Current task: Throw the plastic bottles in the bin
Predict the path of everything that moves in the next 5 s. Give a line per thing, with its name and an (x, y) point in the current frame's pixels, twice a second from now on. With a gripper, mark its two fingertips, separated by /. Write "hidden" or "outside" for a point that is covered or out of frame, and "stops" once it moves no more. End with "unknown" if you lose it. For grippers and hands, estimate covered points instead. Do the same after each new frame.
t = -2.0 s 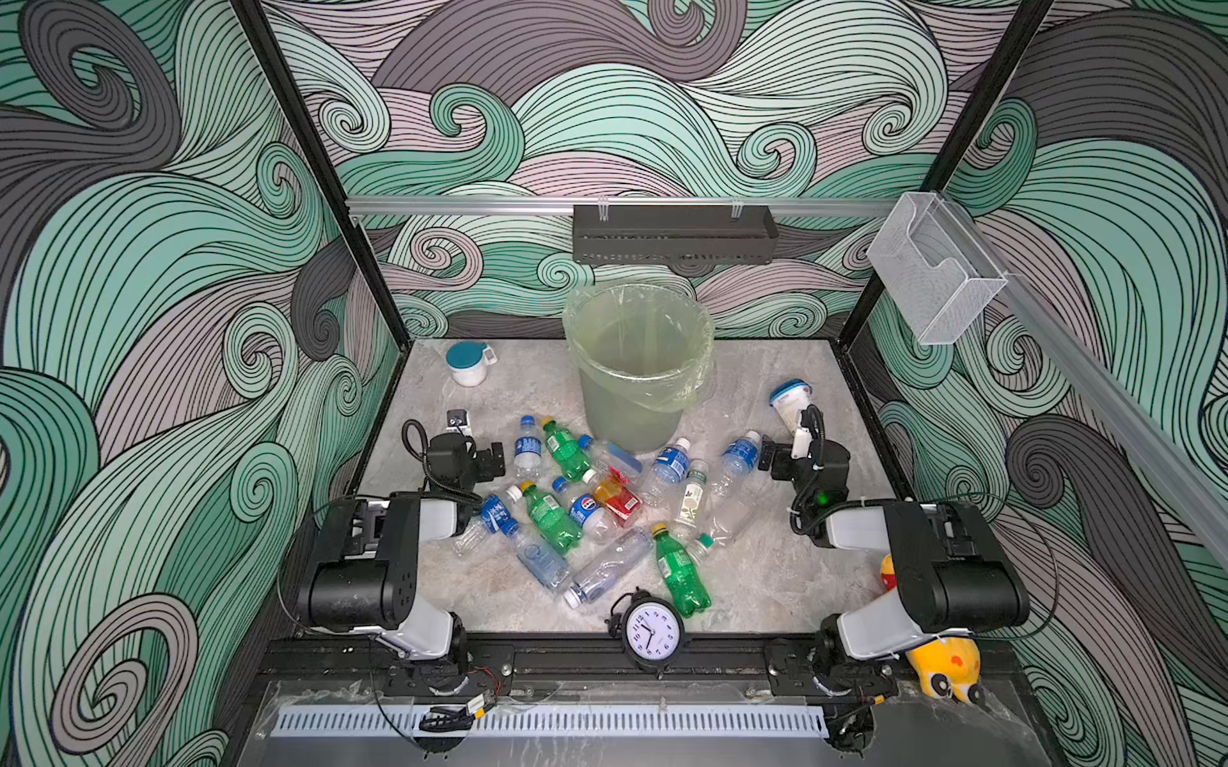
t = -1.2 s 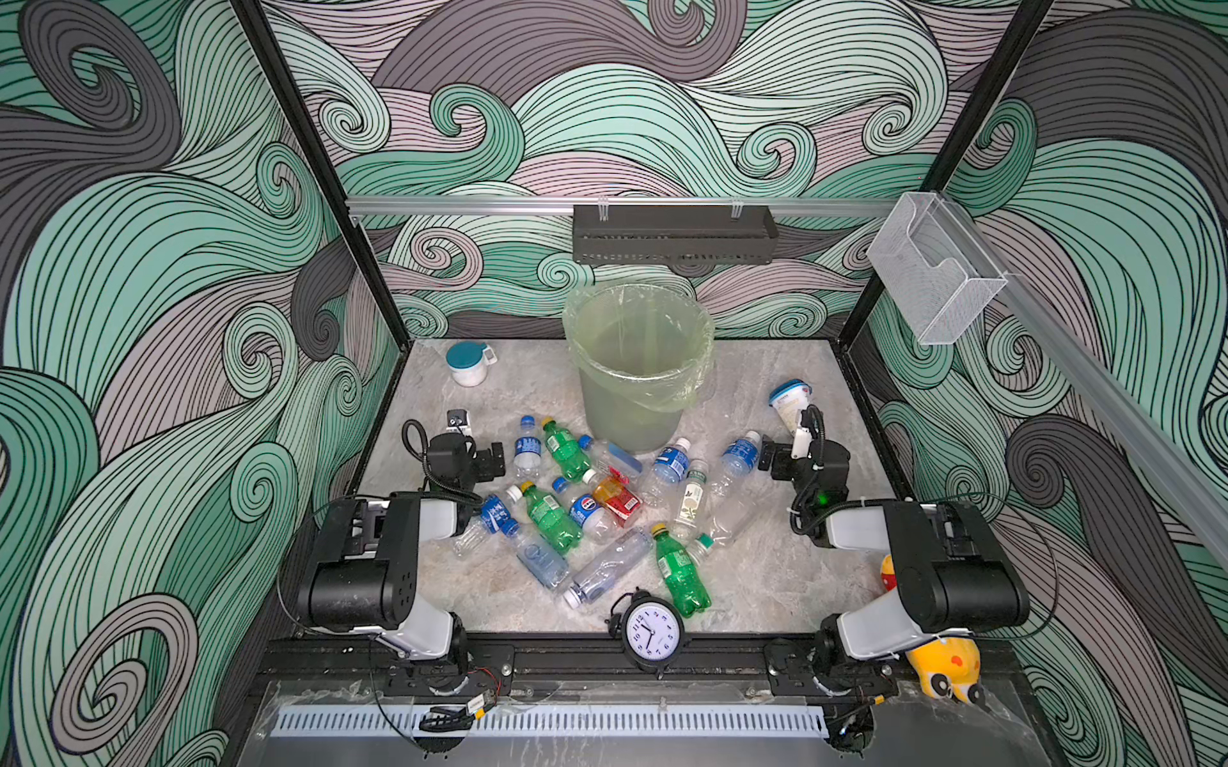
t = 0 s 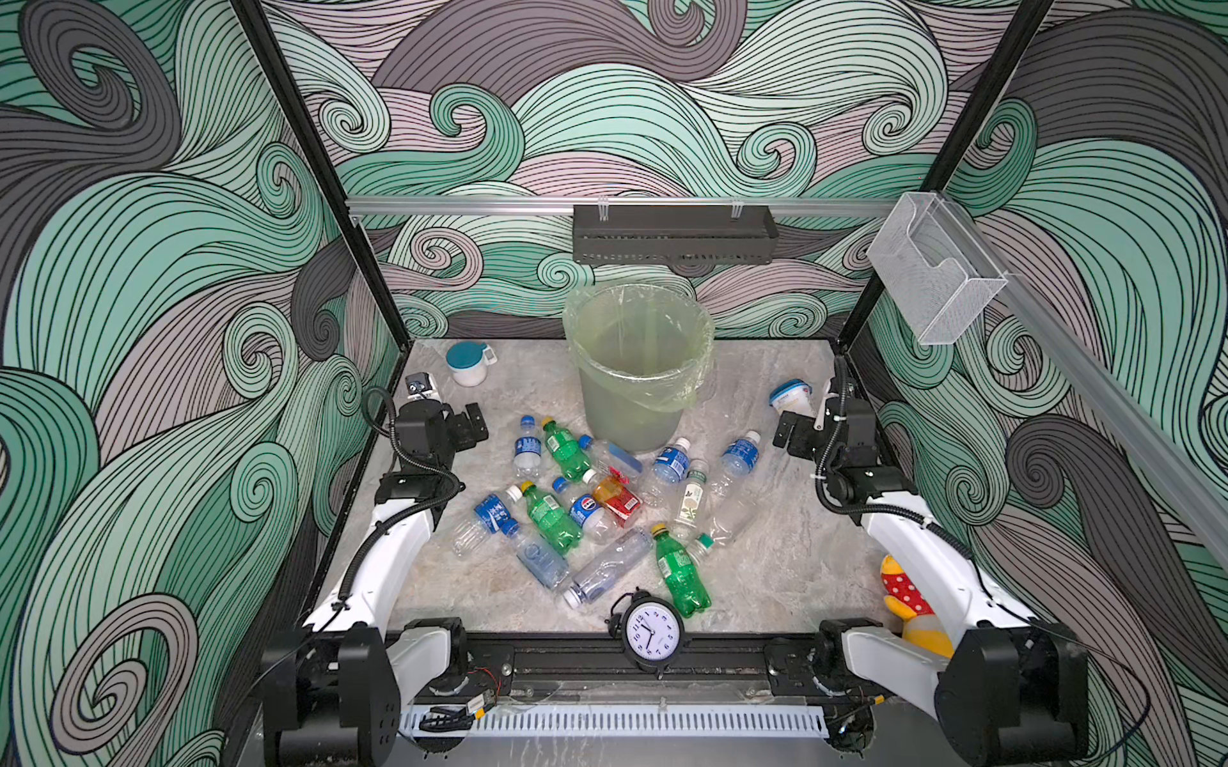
clear bottle with blue label: (729, 470) (727, 470) (725, 468) (728, 456) (737, 430) (747, 389) (688, 297) (641, 360) hidden hidden hidden
left gripper: (476, 405)/(485, 435) (483, 422)/(491, 456) (497, 443)/(499, 479) (495, 444)/(496, 481) (492, 442)/(494, 480) (494, 443)/(495, 481) (500, 446)/(497, 485) (501, 447)/(497, 485) (504, 451)/(498, 488) (519, 470)/(507, 502) (523, 484)/(506, 512)
right gripper: (785, 412)/(775, 443) (756, 435)/(750, 470) (731, 443)/(737, 472) (722, 444)/(740, 467) (723, 430)/(747, 447) (729, 403)/(755, 424) (671, 316)/(698, 339) (649, 328)/(670, 358) (696, 409)/(718, 445) (725, 457)/(742, 495) (732, 474)/(744, 510)

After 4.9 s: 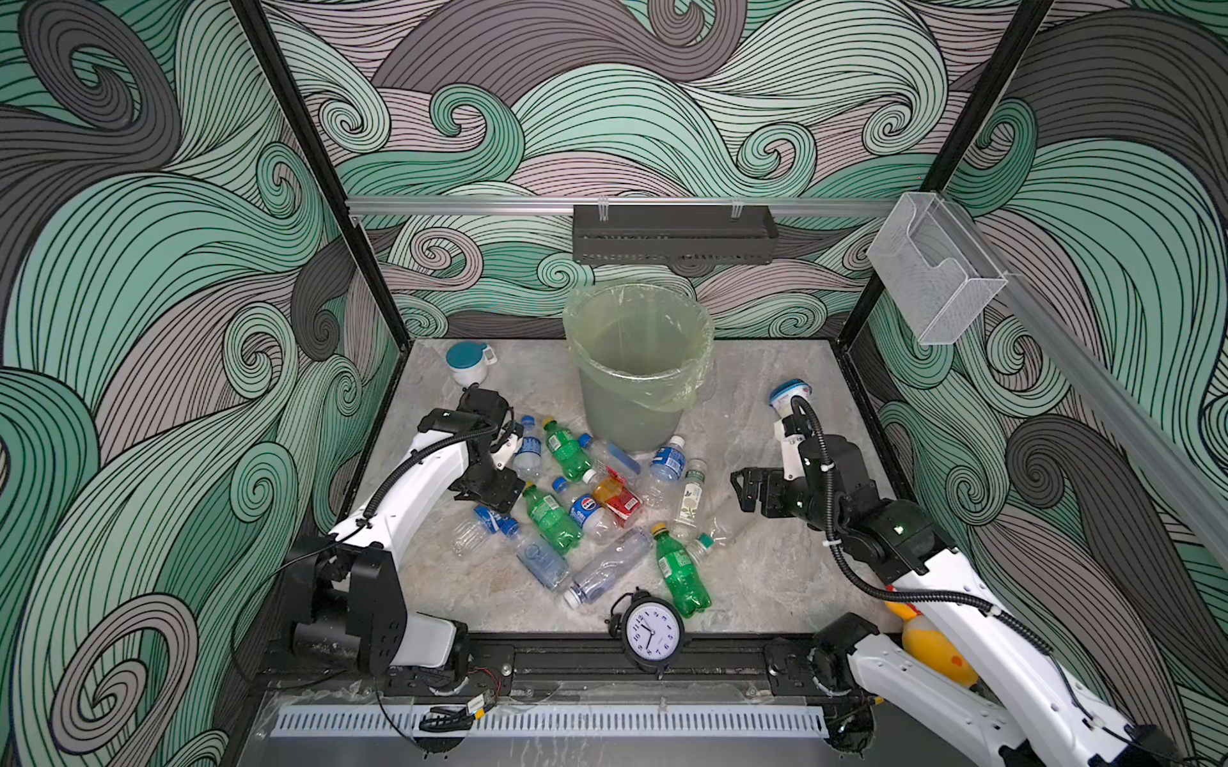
clear bottle with blue label: (483, 523) (484, 524) (486, 525) (485, 523) (481, 515) (466, 480) (477, 442) (568, 345) hidden hidden hidden
left gripper: (522, 481)/(505, 512) (520, 493)/(510, 514) (493, 502)/(510, 517) (482, 504)/(510, 515) (476, 499)/(506, 508) (456, 478)/(489, 478) (465, 452)/(499, 443) (565, 333)/(572, 350) (596, 318)/(582, 358) (558, 400)/(547, 440) (543, 444)/(535, 483)

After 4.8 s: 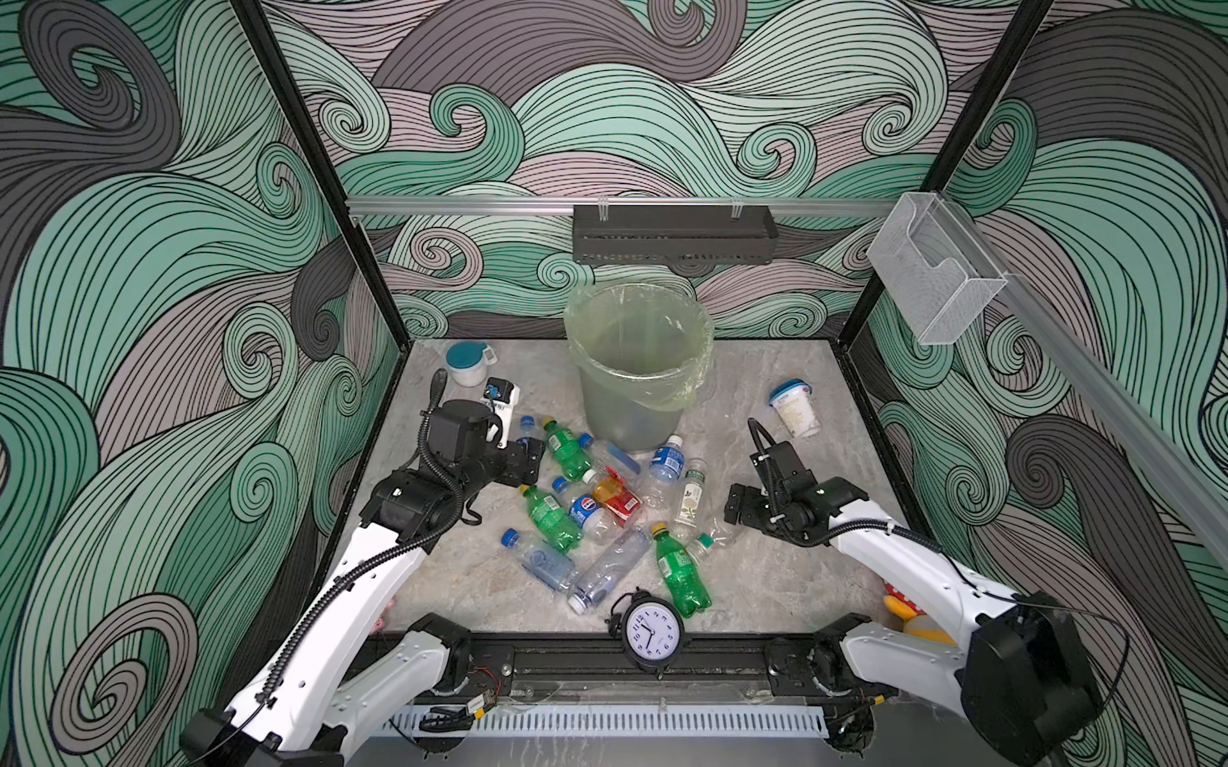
clear bottle with green neck band: (725, 523) (730, 527) (736, 528) (744, 514) (753, 487) (746, 441) (671, 361) (623, 347) (622, 359) stops
left gripper: (543, 443)/(535, 481) (542, 447)/(535, 485) (541, 449)/(535, 487) (540, 446)/(535, 485) (534, 443)/(531, 483) (529, 449)/(527, 488) (528, 453)/(526, 493) (536, 464)/(535, 503) (546, 493)/(547, 532) (562, 526)/(559, 565) (587, 541)/(561, 574)
right gripper: (731, 487)/(725, 520) (723, 500)/(741, 522) (719, 507)/(752, 520) (725, 488)/(756, 503) (737, 451)/(764, 482) (733, 401)/(761, 443) (681, 324)/(706, 360) (695, 349)/(719, 391) (729, 414)/(749, 456) (734, 457)/(748, 492) (731, 458)/(748, 493)

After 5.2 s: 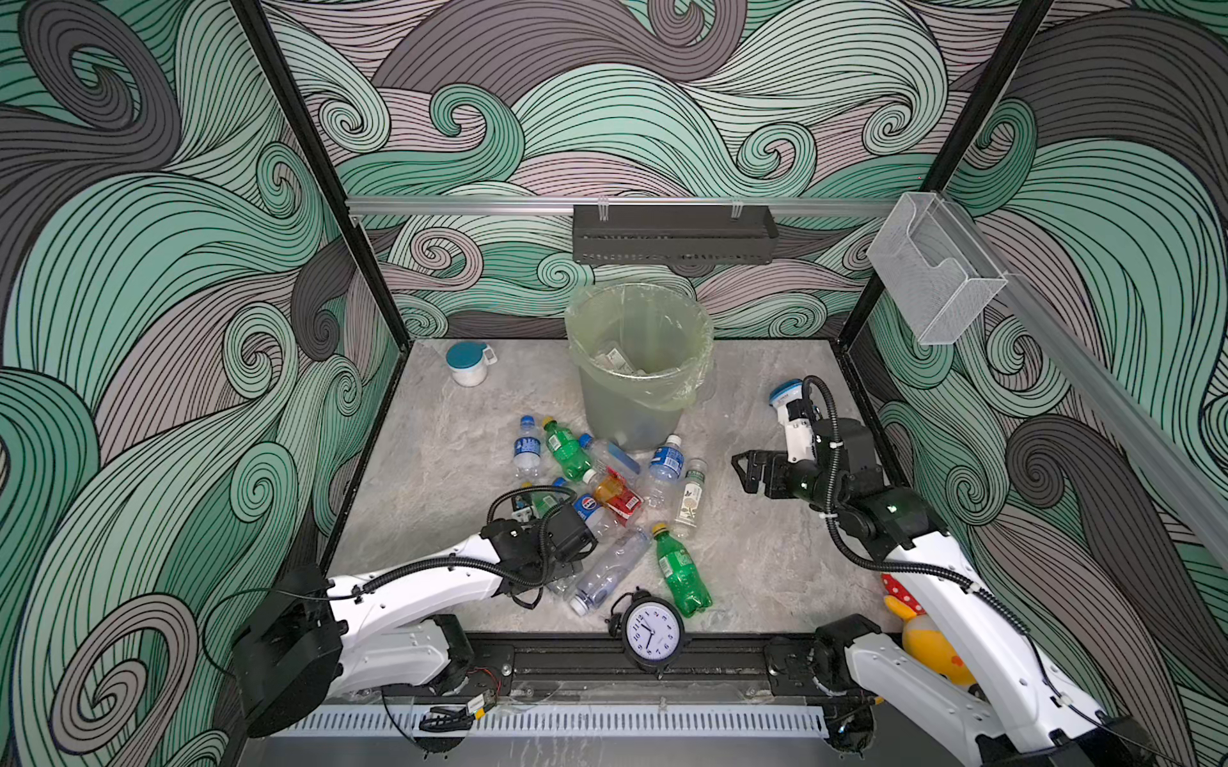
clear bottle with blue cap: (545, 562) (539, 569) (539, 568) (528, 510) (504, 466) (520, 405) (645, 347) (645, 362) stops
green bottle with yellow cap: (553, 516) (547, 518) (551, 514) (553, 522) (546, 524) (537, 527) (522, 537) stops
left gripper: (591, 545)/(556, 575) (576, 548)/(537, 579) (579, 546)/(537, 577) (556, 502)/(522, 529) (526, 474)/(497, 500) (539, 420)/(510, 441) (633, 293)/(624, 326) (553, 368)/(549, 408) (531, 431)/(533, 469) (521, 473)/(515, 508) (529, 529)/(482, 563)

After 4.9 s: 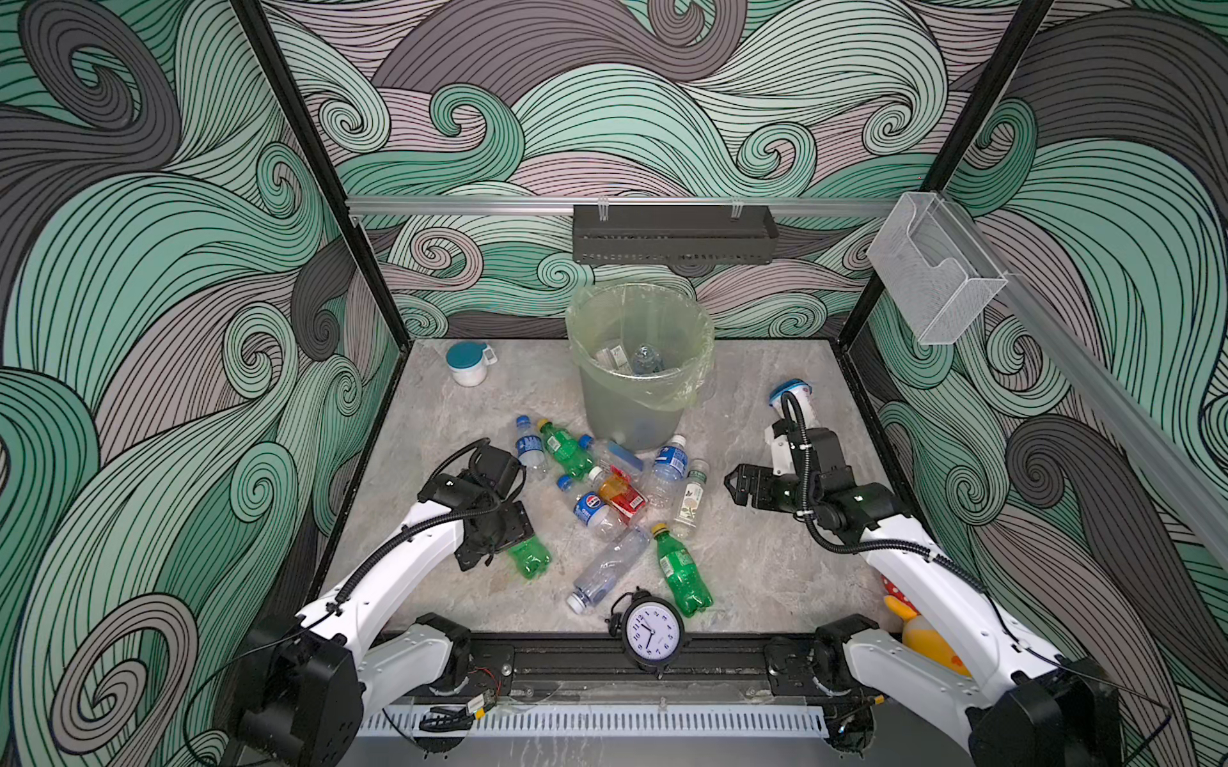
green bottle with yellow cap: (520, 545) (515, 549) (508, 527) (500, 490) (502, 452) (554, 357) (627, 329) hidden hidden hidden hidden
left gripper: (528, 525)/(480, 562) (532, 543)/(489, 567) (528, 525)/(490, 546) (522, 496)/(488, 517) (526, 467)/(495, 491) (581, 371)/(551, 397) (611, 331)/(589, 364) (571, 395)/(561, 435) (544, 421)/(540, 462) (538, 423)/(535, 463) (535, 425)/(533, 465)
right gripper: (725, 477)/(737, 504) (724, 477)/(737, 506) (724, 479)/(738, 507) (726, 481)/(740, 510) (728, 483)/(741, 512) (729, 481)/(742, 510) (728, 476)/(741, 505) (713, 474)/(725, 501) (691, 476)/(695, 504) (683, 484)/(694, 508) (680, 493)/(704, 509)

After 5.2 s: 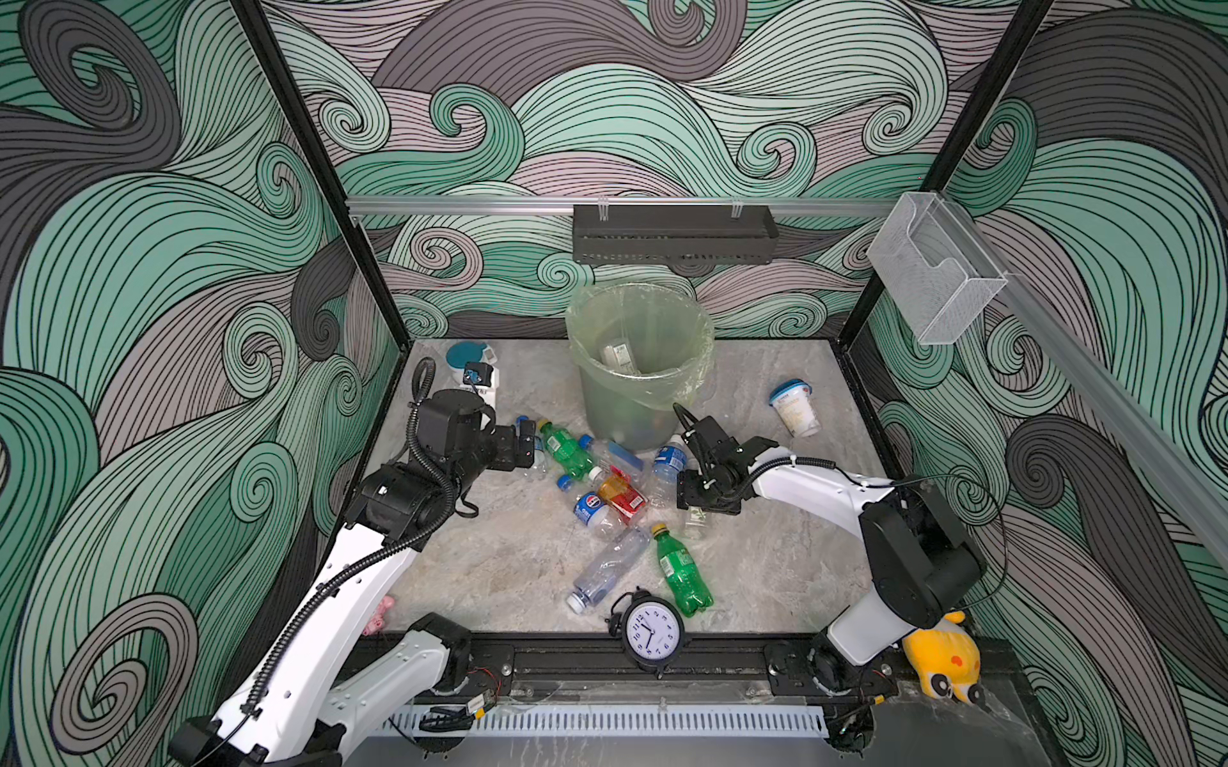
clear bottle with white label: (697, 499) (713, 481) (732, 458) (757, 438) (739, 403) (664, 322) (652, 353) stops
right gripper: (679, 497)/(708, 510) (698, 481)/(725, 498) (718, 462)/(743, 486) (741, 448)/(767, 487) (723, 410)/(750, 453) (650, 313)/(673, 349) (679, 359)/(706, 399) (695, 447)/(719, 479) (685, 504)/(708, 527) (667, 528)/(682, 556) (656, 539)/(670, 566)

